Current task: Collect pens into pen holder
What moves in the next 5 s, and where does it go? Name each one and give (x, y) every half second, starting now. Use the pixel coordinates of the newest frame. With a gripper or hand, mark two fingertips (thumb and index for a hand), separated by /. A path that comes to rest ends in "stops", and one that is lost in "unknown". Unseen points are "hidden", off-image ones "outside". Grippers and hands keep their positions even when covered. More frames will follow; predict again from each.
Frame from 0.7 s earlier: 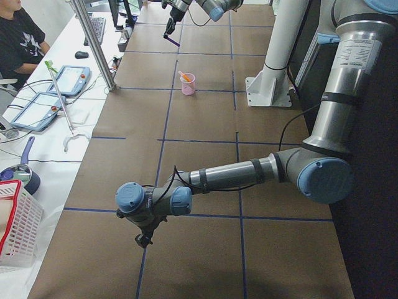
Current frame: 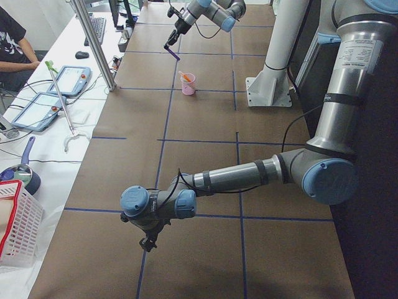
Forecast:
purple pen: (172, 53) (176, 60) (179, 66) (183, 73) (185, 76) (186, 79) stops
person's hand: (39, 63)/(40, 65) (29, 65)/(31, 68) (20, 67)/(22, 71) (11, 70)/(13, 73) (18, 68)/(20, 72) (27, 66)/(28, 70) (34, 65)/(35, 69) outside outside outside outside
robot's left gripper: (155, 245)/(168, 224) (161, 240)/(174, 219) (162, 238)/(175, 217) (162, 237)/(175, 216) (162, 237)/(175, 216) (162, 237)/(175, 216) (162, 237)/(175, 216) (163, 237)/(176, 216) (168, 226)/(178, 204) (171, 224)/(180, 202) (172, 225)/(181, 203)
robot's right gripper: (164, 51)/(164, 50) (164, 58)/(164, 57) (168, 63)/(168, 61) (176, 70)/(176, 69) (179, 72)/(179, 70) (179, 73)/(179, 68) (177, 67)/(178, 60) (173, 51)/(173, 45) (177, 36)/(176, 30) (189, 23)/(185, 17) (194, 8)/(191, 3)

